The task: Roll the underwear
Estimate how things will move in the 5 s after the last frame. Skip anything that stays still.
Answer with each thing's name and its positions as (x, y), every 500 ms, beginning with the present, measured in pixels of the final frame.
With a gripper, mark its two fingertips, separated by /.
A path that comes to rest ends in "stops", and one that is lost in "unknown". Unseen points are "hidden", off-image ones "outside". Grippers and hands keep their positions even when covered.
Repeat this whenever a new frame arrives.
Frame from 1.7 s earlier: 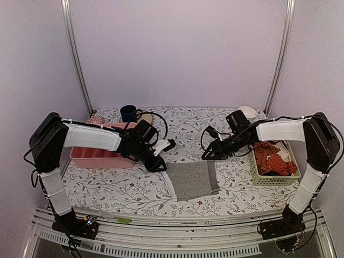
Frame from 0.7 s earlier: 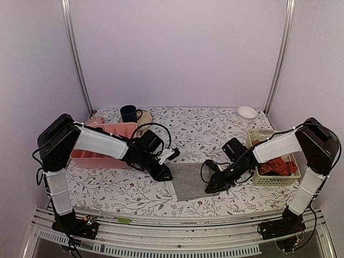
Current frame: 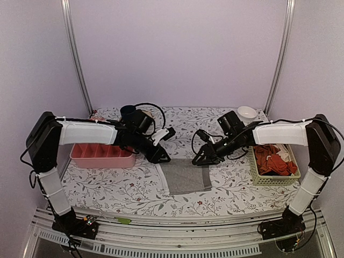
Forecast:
grey underwear: (184, 176) (183, 178) (181, 180) (180, 182) stops
robot's left gripper: (166, 157)/(169, 160) (162, 161)/(166, 164) (156, 168)/(159, 171) (157, 164)/(160, 167) (170, 191)/(171, 194) (163, 196)/(163, 198) (156, 186)/(157, 193) (161, 195)/(161, 204) (163, 195)/(163, 204) (163, 200)/(162, 207) (166, 202)/(165, 208)
robot's right gripper: (193, 163)/(197, 164) (195, 168)/(199, 169) (193, 183)/(197, 184) (193, 178)/(196, 179) (197, 186)/(199, 186) (195, 195)/(197, 194) (196, 178)/(199, 175) (200, 194)/(201, 189) (201, 201)/(201, 197) (201, 195)/(201, 194) (204, 194)/(204, 194)

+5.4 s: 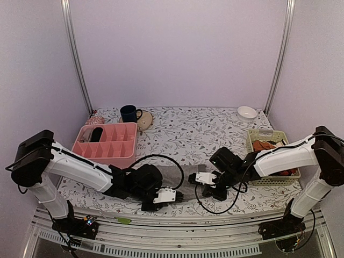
grey underwear: (180, 183) (179, 185) (175, 189) (175, 189) (175, 190) (176, 191) (177, 189) (178, 187) (178, 184) stops
robot's left gripper: (167, 201)/(166, 205) (161, 205)/(161, 205) (153, 208)/(153, 208) (153, 208)/(153, 208) (153, 207)/(153, 207) (154, 202)/(154, 202) (156, 186)/(156, 186) (159, 177)/(159, 177) (160, 171)/(160, 171) (160, 172)/(160, 174) (154, 151)/(157, 161)
robot's right gripper: (204, 195)/(204, 195) (207, 193)/(208, 188) (200, 211)/(200, 202) (195, 214)/(195, 206) (194, 208)/(194, 206) (196, 211)/(196, 210) (197, 201)/(197, 200) (197, 188)/(197, 188) (199, 180)/(199, 180) (198, 182)/(198, 180) (197, 172)/(201, 165)

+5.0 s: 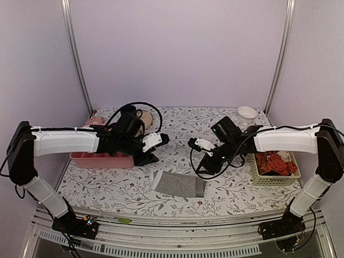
grey underwear: (178, 184) (178, 184) (178, 184) (181, 183) (185, 181) (183, 173) stops
robot's left gripper: (154, 151)/(157, 161) (134, 123)/(149, 138) (143, 145)/(151, 156) (152, 187)/(154, 191) (159, 182)/(161, 185) (169, 154)/(171, 156) (160, 154)/(163, 159) (175, 175)/(176, 179) (181, 183)/(182, 185) (177, 181)/(178, 188) (169, 172)/(171, 181)
robot's right gripper: (197, 172)/(201, 165) (195, 181)/(199, 175) (198, 180)/(198, 179) (198, 181)/(199, 180) (201, 179)/(205, 175) (208, 170)/(211, 169) (200, 174)/(203, 174) (196, 177)/(198, 178) (191, 180)/(192, 181) (196, 179)/(199, 180) (188, 160)/(191, 161)

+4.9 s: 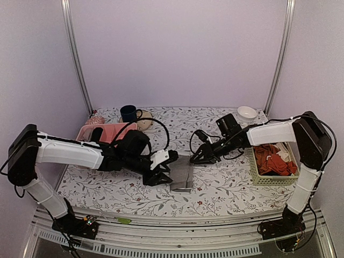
robot's left gripper: (169, 171)/(171, 181) (173, 180)/(174, 188) (179, 184)/(179, 188) (181, 185)/(182, 190) (181, 179)/(182, 189) (183, 182)/(183, 188) (185, 185)/(185, 187) (185, 184)/(185, 191) (185, 179)/(186, 193) (172, 166)/(175, 182) (164, 171)/(167, 186)
robot's right gripper: (191, 162)/(194, 163) (194, 174)/(196, 175) (194, 179)/(194, 179) (193, 183)/(193, 183) (192, 183)/(192, 183) (192, 183)/(192, 183) (190, 182)/(190, 182) (189, 183)/(190, 183) (196, 177)/(198, 178) (181, 162)/(183, 163) (180, 185)/(180, 185)

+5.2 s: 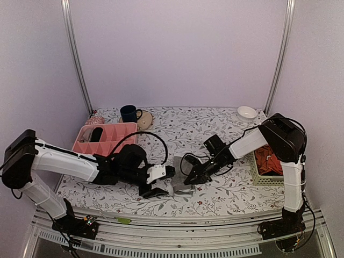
grey underwear: (183, 175) (183, 175) (183, 176) (184, 177) (185, 180) (184, 180) (184, 180) (184, 180) (183, 180) (179, 181) (177, 184)
robot's left gripper: (166, 179)/(167, 194) (175, 185)/(174, 199) (185, 185)/(184, 193) (185, 192)/(185, 194) (182, 189)/(182, 190) (183, 194)/(183, 195) (183, 194)/(183, 194) (183, 194)/(182, 194) (181, 194)/(181, 195) (167, 174)/(167, 183) (142, 131)/(154, 150)
robot's right gripper: (186, 183)/(187, 184) (187, 183)/(188, 184) (187, 184)/(188, 184) (194, 181)/(195, 181) (213, 166)/(218, 164) (211, 158)/(217, 152) (190, 195)/(192, 179) (186, 205)/(186, 187) (184, 195)/(184, 194) (177, 197)/(177, 196) (178, 199)/(178, 198)

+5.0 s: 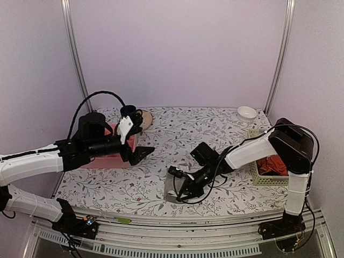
robot's left gripper: (142, 131)/(154, 150) (146, 177)/(149, 197) (166, 187)/(165, 202) (171, 190)/(170, 197) (171, 198)/(171, 199) (172, 194)/(172, 195) (173, 194)/(173, 195) (174, 194)/(173, 195) (173, 192)/(171, 196) (155, 153)/(155, 165) (148, 178)/(148, 193)
robot's right gripper: (178, 199)/(178, 198) (175, 196)/(175, 196) (174, 193)/(174, 193) (174, 193)/(174, 193) (189, 179)/(191, 179) (198, 177)/(202, 170) (180, 197)/(183, 184) (175, 201)/(176, 189) (176, 197)/(176, 196) (176, 202)/(176, 200) (175, 198)/(175, 198)

